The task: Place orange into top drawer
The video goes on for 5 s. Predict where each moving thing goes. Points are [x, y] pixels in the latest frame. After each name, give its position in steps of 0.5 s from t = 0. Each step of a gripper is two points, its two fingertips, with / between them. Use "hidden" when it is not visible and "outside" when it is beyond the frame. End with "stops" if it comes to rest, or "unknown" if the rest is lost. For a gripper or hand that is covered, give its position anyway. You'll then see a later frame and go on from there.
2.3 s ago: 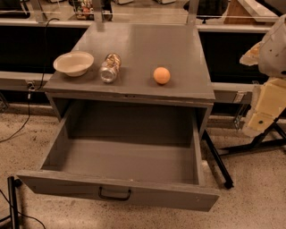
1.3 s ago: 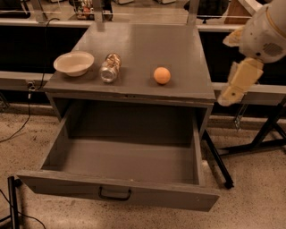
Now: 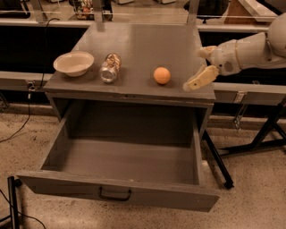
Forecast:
orange: [162, 76] [162, 76] [162, 76] [161, 76] [159, 78] [156, 79] [152, 80] [149, 84] [147, 98] stops
robot gripper: [197, 53]/[185, 88] [192, 53]/[181, 89] [182, 58]/[170, 92] [171, 64]/[158, 95] [164, 69]/[153, 91] [157, 74]/[149, 88] [152, 74]/[145, 87] [148, 76]/[142, 93] [144, 88]/[141, 107] stops

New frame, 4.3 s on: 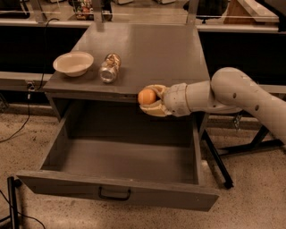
orange: [147, 98] [147, 97] [143, 104] [138, 114] [137, 119] [137, 127] [138, 142] [139, 145] [140, 146] [140, 148] [139, 150]
robot gripper: [144, 88]/[141, 107] [145, 88]/[141, 107] [141, 94]/[138, 114] [134, 104]/[133, 125] [133, 109]/[132, 130] [134, 117]/[132, 137] [135, 134]/[131, 151] [138, 137]/[132, 153] [139, 138]/[134, 155] [139, 140]/[135, 156] [138, 142]/[133, 158]

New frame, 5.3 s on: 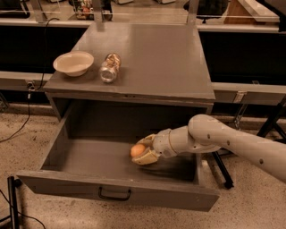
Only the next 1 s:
robot gripper: [137, 143]/[133, 161] [141, 134]/[134, 171] [144, 130]/[135, 172]

